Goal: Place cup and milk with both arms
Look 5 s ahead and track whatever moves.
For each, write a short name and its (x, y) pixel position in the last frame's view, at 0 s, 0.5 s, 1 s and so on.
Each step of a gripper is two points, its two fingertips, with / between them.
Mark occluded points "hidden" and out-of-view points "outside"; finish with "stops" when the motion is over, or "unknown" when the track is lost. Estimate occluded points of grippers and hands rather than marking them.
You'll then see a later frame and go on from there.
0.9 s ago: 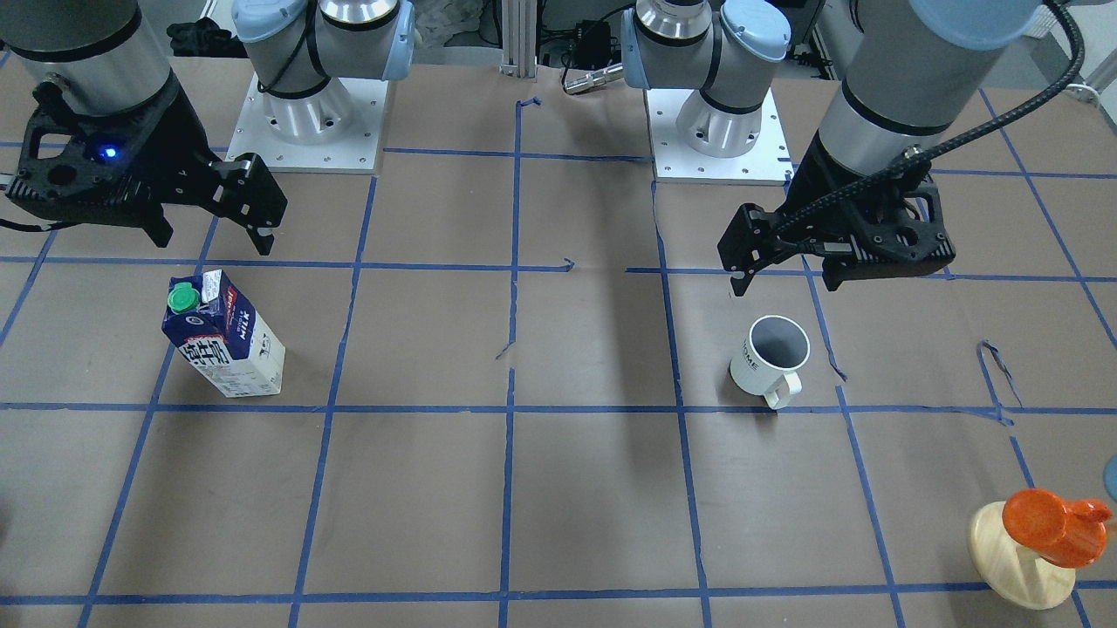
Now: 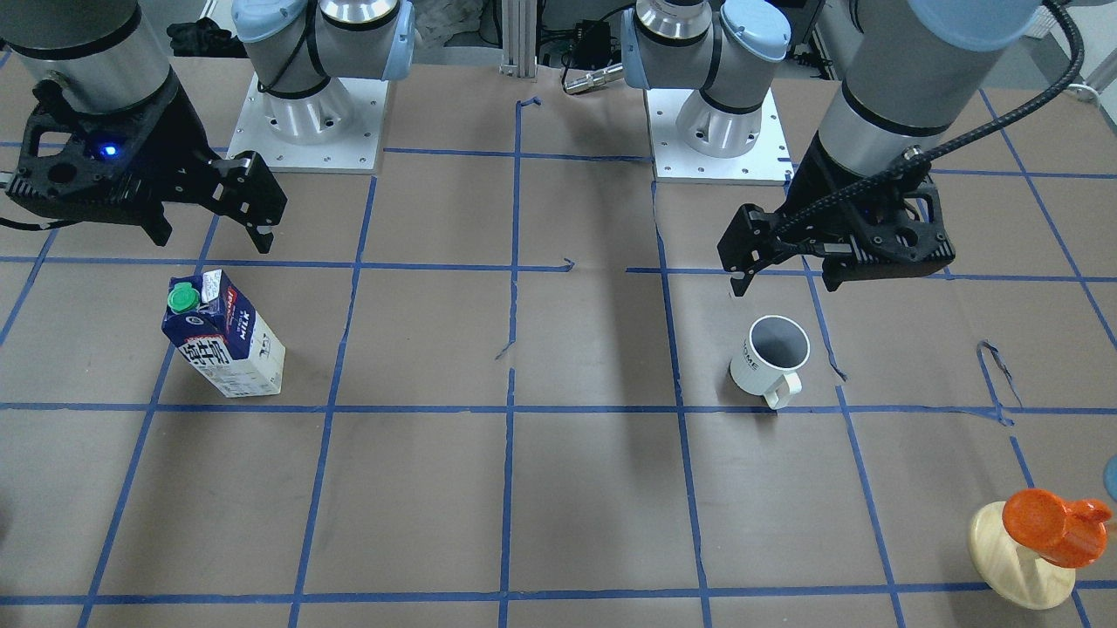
white mug: (770, 359) (770, 359) (770, 359) (770, 359) (770, 359) (770, 359) (770, 359) (769, 362) (768, 366) (766, 369) (684, 410)
robot's left gripper: (819, 288)/(737, 293) (818, 285)/(736, 289) (816, 283)/(734, 287) (845, 286)/(765, 290) (902, 325)/(832, 328) (865, 342)/(802, 344) (837, 339)/(778, 340) (822, 340)/(773, 340) (802, 347)/(787, 347) (797, 352)/(795, 352) (718, 386)/(716, 386)
robot's right gripper: (264, 248)/(171, 239) (262, 246)/(168, 238) (264, 248)/(170, 240) (262, 248)/(168, 240) (258, 251)/(164, 245) (215, 262)/(124, 266) (214, 292)/(134, 298) (228, 302)/(151, 308) (237, 302)/(168, 308) (229, 304)/(182, 308) (223, 306)/(183, 309)

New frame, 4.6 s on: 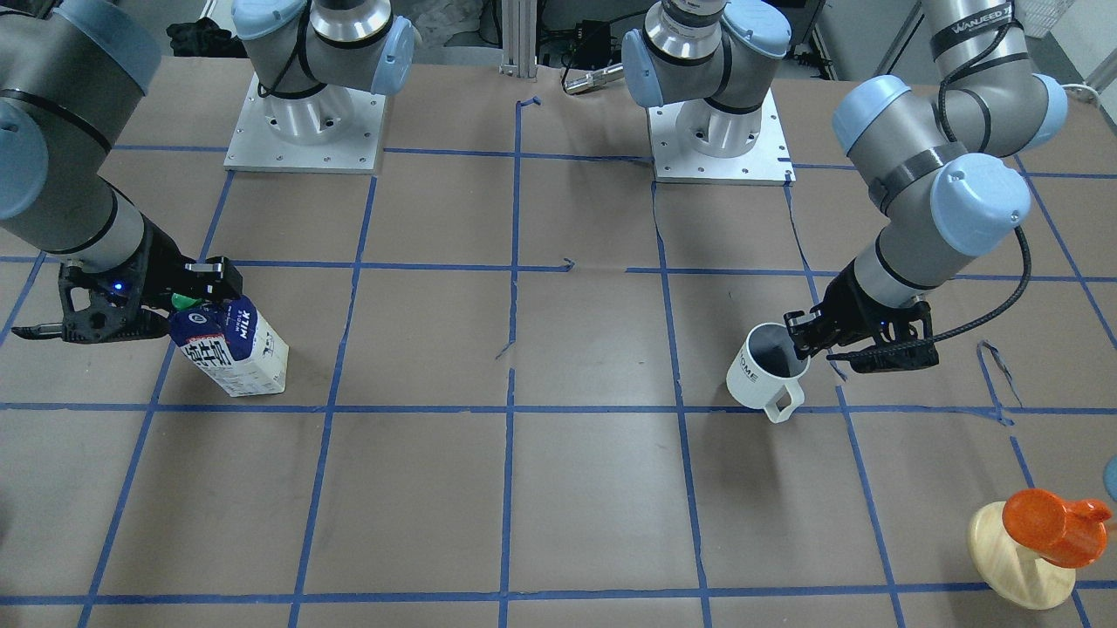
blue and white milk carton: (230, 340) (222, 346) (214, 352) (214, 367) (209, 418) (259, 457) (337, 472) (419, 474) (443, 471) stops
white mug: (766, 370) (670, 417) (574, 465) (529, 488) stops
robot's left gripper: (795, 355)/(793, 355) (697, 391)/(694, 391) (594, 436)/(592, 436) (558, 467)/(555, 468) (558, 470)/(544, 474) (661, 465)/(595, 477) (795, 401)/(714, 406) (822, 326)/(734, 330) (826, 320)/(740, 325) stops
robot's right gripper: (227, 305)/(183, 308) (223, 306)/(182, 309) (210, 309)/(168, 312) (212, 320)/(167, 322) (203, 369)/(154, 371) (250, 421)/(201, 423) (357, 434)/(311, 430) (434, 436)/(391, 430) (461, 433)/(418, 427) (468, 434)/(406, 426) (467, 409)/(383, 399)

